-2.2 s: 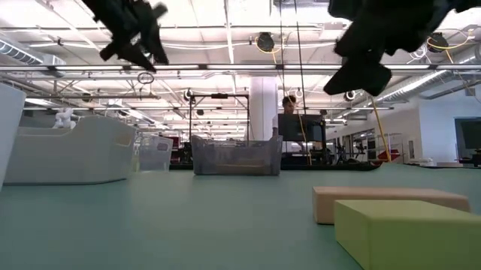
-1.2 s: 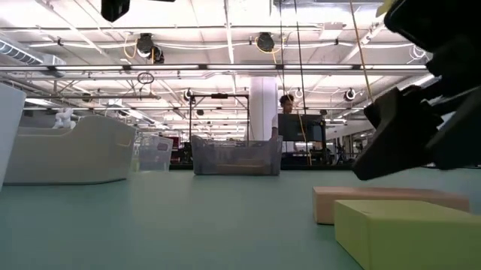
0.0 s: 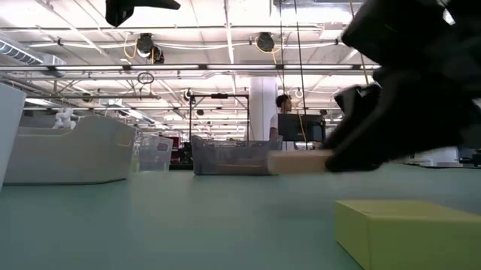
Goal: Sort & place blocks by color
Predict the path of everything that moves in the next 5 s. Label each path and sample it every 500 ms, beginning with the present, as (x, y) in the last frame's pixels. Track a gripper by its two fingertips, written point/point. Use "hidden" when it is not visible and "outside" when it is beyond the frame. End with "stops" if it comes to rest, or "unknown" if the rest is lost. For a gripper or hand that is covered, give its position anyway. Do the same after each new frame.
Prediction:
peach block: (317, 161) hidden hidden hidden hidden hidden (251, 8) (236, 45) (225, 87) (237, 149) (239, 162)
robot's left gripper: (179, 6)/outside (179, 7)/outside outside (231, 4)/outside (239, 6)/outside (250, 0)/outside outside outside (223, 90)/(225, 88) (219, 135)/(227, 132) (220, 89)/(232, 76)
robot's right gripper: (317, 167)/(310, 164) (260, 42)/(264, 48) (254, 10)/(259, 11) (255, 8)/(260, 5) (255, 8)/(259, 5) (254, 9)/(260, 8) (266, 34)/(282, 37) (272, 77)/(289, 94) (265, 82)/(282, 100) (265, 92)/(280, 115) (280, 86)/(284, 110)

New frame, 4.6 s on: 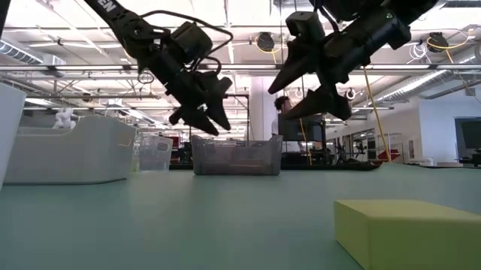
lime green block: (410, 234) (410, 234) (410, 234) (410, 234) (377, 231) (346, 227) (315, 163) (294, 100) hidden hidden hidden
robot's left gripper: (219, 132)/(230, 127) (221, 75)/(232, 60) (224, 17)/outside outside outside outside outside outside (223, 15)/outside (233, 14)/outside (250, 10)/outside
robot's right gripper: (268, 93)/(283, 117) (283, 84)/(286, 108) (315, 57)/(296, 90) (380, 53)/(305, 116) (415, 210)/(286, 192) (359, 252)/(288, 219) (341, 220)/(313, 209) (275, 47)/(275, 52) (261, 1)/(264, 4) (253, 1)/(257, 3) (250, 6)/(253, 8)

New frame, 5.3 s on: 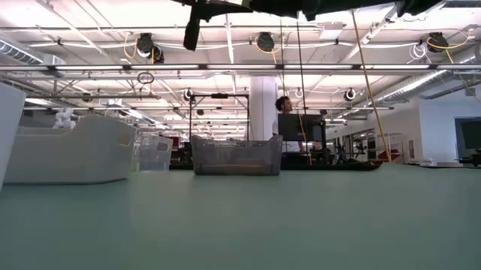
lime green block: hidden hidden hidden hidden (194, 48) (137, 107) (128, 122) (131, 140) (135, 158) stops
robot's left gripper: (252, 4)/outside outside outside outside (197, 52)/(200, 50) (138, 113)/(142, 113) (129, 123)/(135, 123) (129, 124)/(135, 125) (146, 121)/(151, 120) (166, 108)/(172, 106) (199, 67)/(204, 60)
robot's right gripper: (250, 8)/(253, 9) (249, 13)/(256, 26) (289, 83)/(296, 105) (307, 94)/(315, 122) (295, 56)/(299, 86) (327, 73)/(328, 92) (444, 102)/(442, 131) outside outside outside outside

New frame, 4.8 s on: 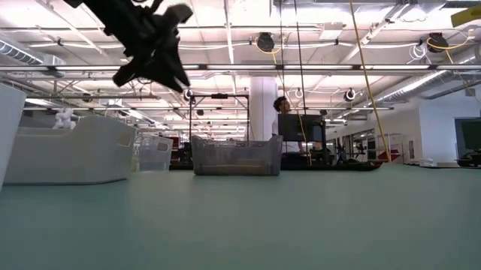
teal block: hidden (469, 110) hidden hidden hidden hidden hidden hidden hidden hidden (221, 5)
robot's left gripper: (182, 91)/(188, 87) (215, 36)/(219, 26) outside outside outside outside outside outside outside outside outside
robot's right gripper: outside outside/(475, 126) outside outside outside outside outside outside (292, 5)/(293, 41) outside/(317, 50) outside/(454, 11)

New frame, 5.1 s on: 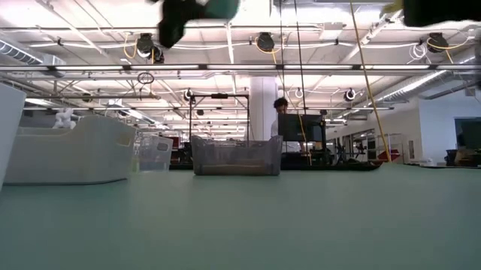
teal block: (221, 5) (103, 98) (82, 104) hidden hidden hidden hidden hidden hidden hidden hidden
robot's left gripper: (232, 9)/outside (108, 108)/(118, 103) (84, 114)/(98, 111) (78, 116)/(101, 111) (81, 115)/(103, 110) (80, 115)/(102, 111) (81, 115)/(101, 111) (81, 115)/(101, 111) (143, 94)/(161, 75) outside outside
robot's right gripper: outside outside outside outside outside outside outside outside outside/(443, 9) outside outside

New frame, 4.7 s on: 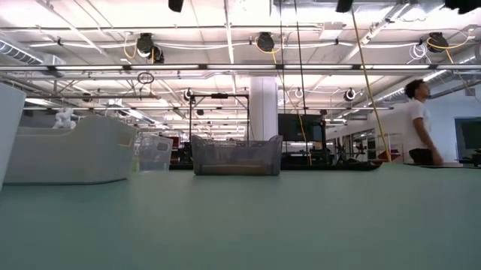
robot's left gripper: outside (248, 2)/outside outside outside outside outside outside outside (235, 15)/outside outside outside
robot's right gripper: outside outside outside outside outside outside outside outside outside/(316, 11) (354, 11)/(354, 36) (360, 20)/(360, 44)

